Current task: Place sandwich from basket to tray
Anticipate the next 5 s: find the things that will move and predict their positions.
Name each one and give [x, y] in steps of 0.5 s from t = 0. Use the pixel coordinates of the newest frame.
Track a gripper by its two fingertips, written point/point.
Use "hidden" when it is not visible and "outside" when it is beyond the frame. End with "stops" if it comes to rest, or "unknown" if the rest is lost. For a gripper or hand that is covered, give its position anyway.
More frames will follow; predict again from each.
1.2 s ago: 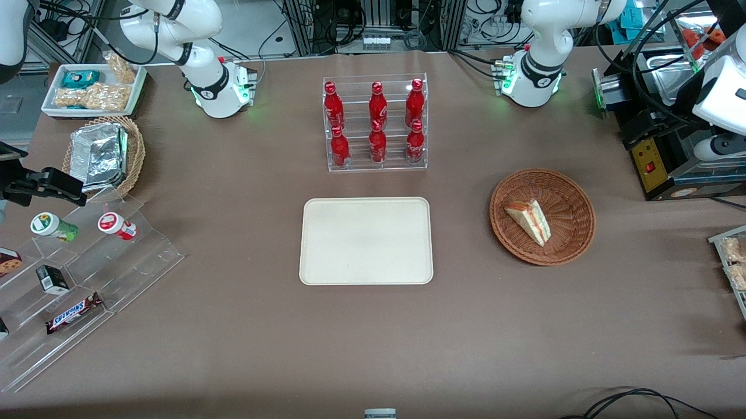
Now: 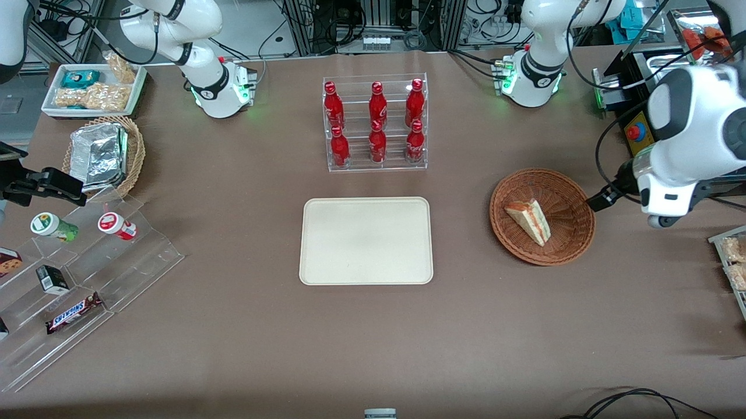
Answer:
triangular sandwich: [529, 221] [529, 221] [529, 221] [529, 221] [525, 222] [502, 225] [470, 228] [399, 229] [372, 237] [362, 232] [362, 232]
gripper: [589, 204]/[615, 180] [558, 211]/[580, 187] [537, 227]/[558, 205] [526, 229]/[548, 208] [520, 222]/[534, 208] [527, 216]/[532, 212] [461, 211]/[466, 209] [394, 217]/[399, 215] [369, 226]/[376, 224] [357, 223]/[379, 219] [387, 232]/[421, 219]

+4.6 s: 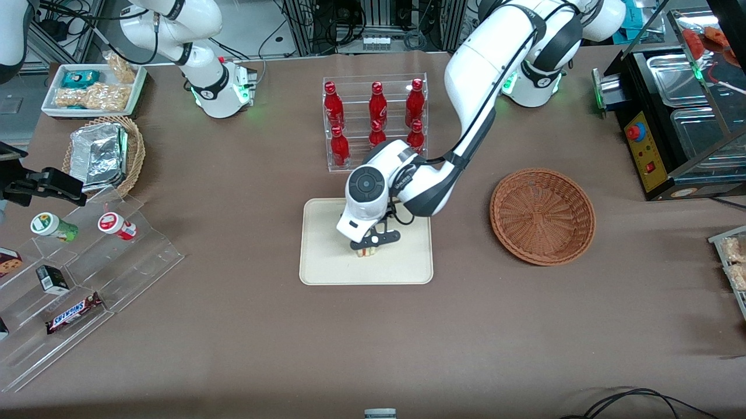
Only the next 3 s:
gripper: [357, 225]/[382, 220] [397, 232]/[431, 218] [506, 211]/[543, 191] [592, 152]/[636, 135] [609, 152]/[655, 139] [613, 150]/[663, 140] [609, 144]/[658, 136]

